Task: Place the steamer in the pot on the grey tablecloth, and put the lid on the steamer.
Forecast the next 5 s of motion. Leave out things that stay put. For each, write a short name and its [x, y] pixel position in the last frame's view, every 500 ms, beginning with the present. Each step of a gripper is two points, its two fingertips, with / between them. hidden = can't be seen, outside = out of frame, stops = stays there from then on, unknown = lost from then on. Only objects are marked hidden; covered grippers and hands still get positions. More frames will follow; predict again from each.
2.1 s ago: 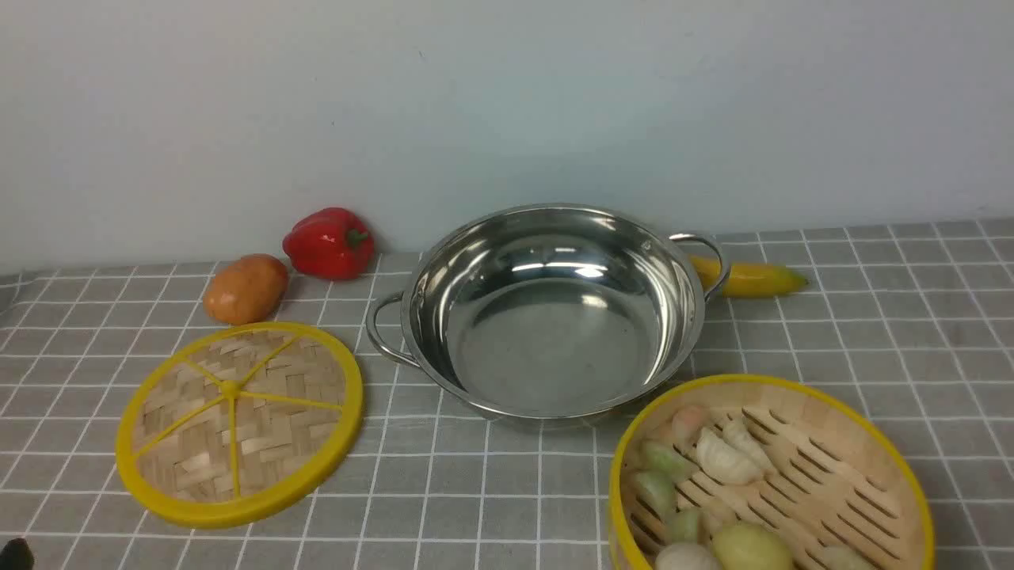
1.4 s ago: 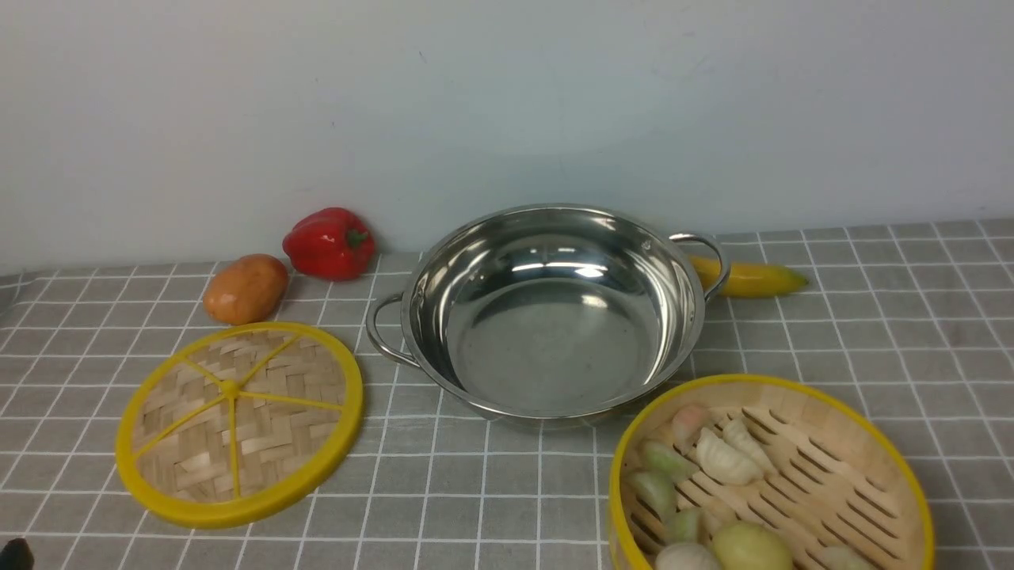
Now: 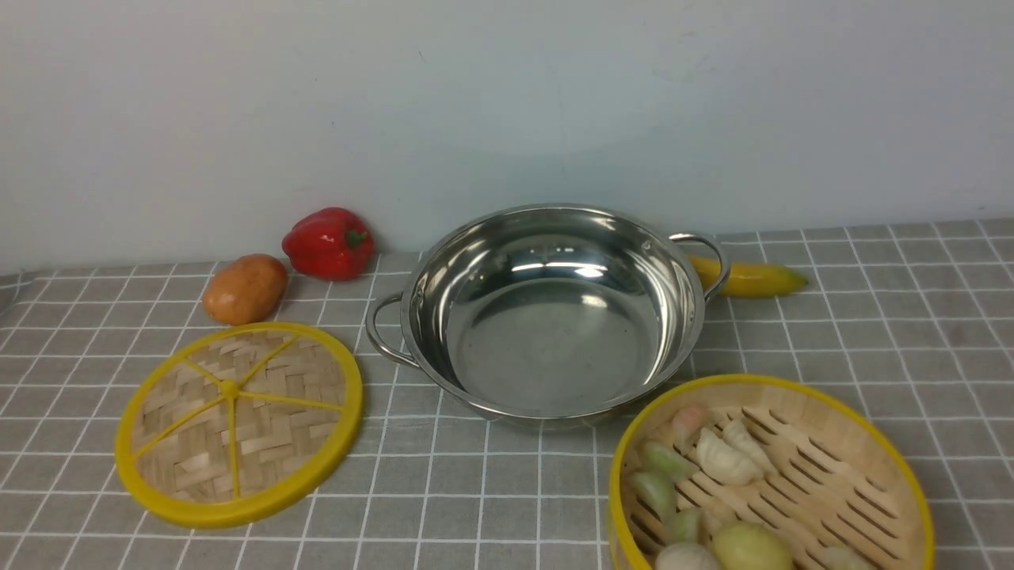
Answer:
yellow-rimmed bamboo steamer with food: [772, 502] [772, 502] [772, 502] [772, 502] [772, 502] [772, 502] [787, 522] [805, 546] [747, 437] [638, 276] [551, 272]
robot's left gripper: outside outside [31, 477]/[78, 472] [82, 489]/[124, 484] [89, 483]/[131, 478] [90, 474]/[131, 470] [90, 473]/[132, 468] [90, 473]/[132, 468] [90, 473]/[132, 468] [91, 464]/[132, 459] [91, 463]/[132, 459]
robot's right gripper: outside outside [989, 459]/outside [920, 466]/[954, 468] [921, 464]/[955, 464] [911, 474]/[945, 475] [902, 496]/[924, 496] [930, 520]/[943, 519] [982, 401]/[999, 400] [739, 198]/[752, 197] [658, 236]/[669, 236]

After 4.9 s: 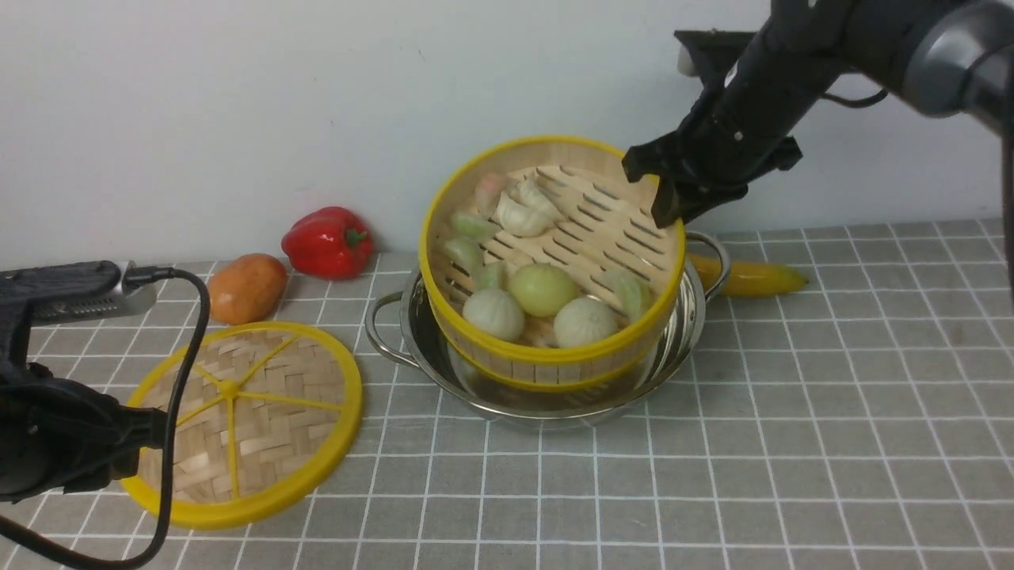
yellow-rimmed bamboo steamer with food: [551, 264] [551, 304] stops
yellow-rimmed woven bamboo lid: [239, 424] [239, 424] [239, 424] [239, 424] [239, 424] [239, 424] [239, 424] [239, 424] [239, 424] [328, 374] [476, 290]
robot's left gripper: [91, 464]/[132, 459] [91, 463]/[132, 459] [92, 455]/[133, 451] [123, 465]/[161, 460] [133, 434]/[170, 430] [134, 426]/[171, 421] [163, 360]/[197, 356] [203, 362]/[233, 359] [219, 390]/[249, 387] [185, 355]/[201, 355] [455, 196]/[469, 200]
robot's right gripper: [660, 216]/[671, 216] [650, 273]/[661, 273] [632, 280]/[660, 281] [618, 278]/[659, 280] [627, 268]/[668, 268] [648, 238]/[690, 234] outside outside outside outside outside

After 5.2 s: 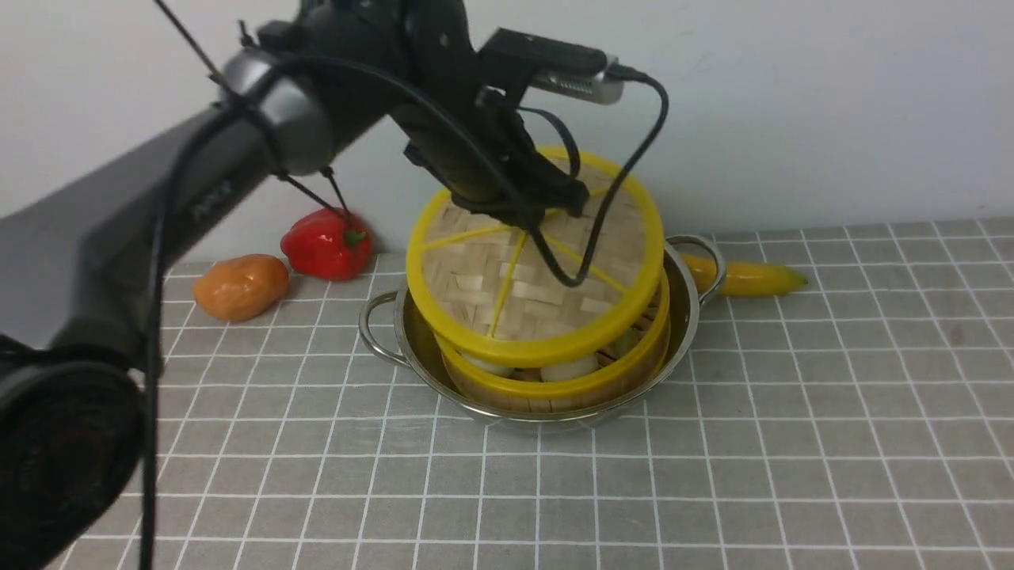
yellow-rimmed woven bamboo lid: [535, 256] [553, 296] stops
robot's left gripper: [520, 215]/[534, 220] [548, 253]/[561, 258] [545, 248]/[559, 252] [539, 255]/[553, 260] [540, 253]/[554, 258] [519, 231]/[565, 249] outside/[381, 13] [173, 135]/[173, 135] [95, 325]/[97, 326] [49, 316]/[56, 318] outside

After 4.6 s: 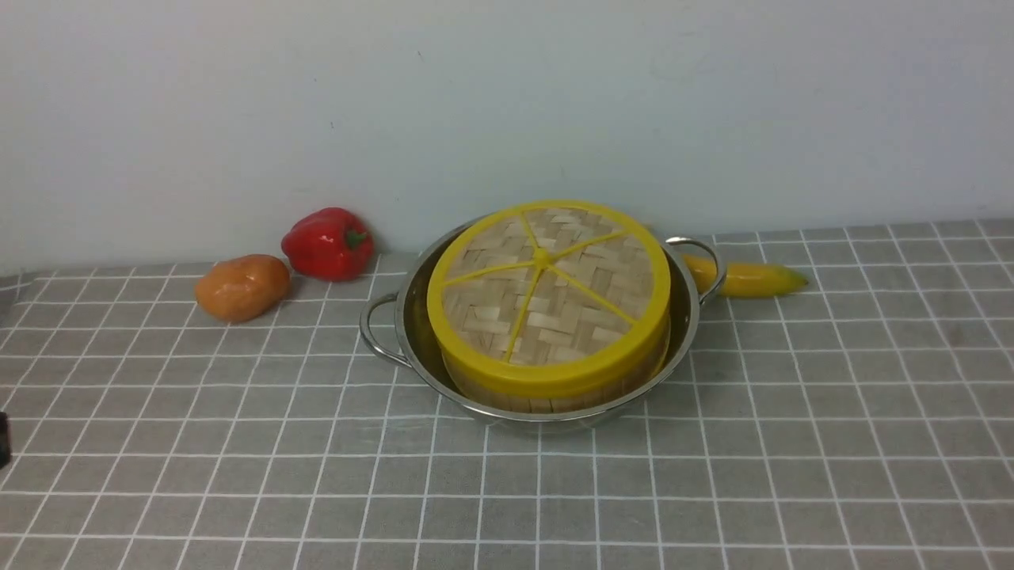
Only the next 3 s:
robot's left gripper: outside [3, 548]/[16, 548] [1, 533]/[18, 533] outside/[22, 533] stops

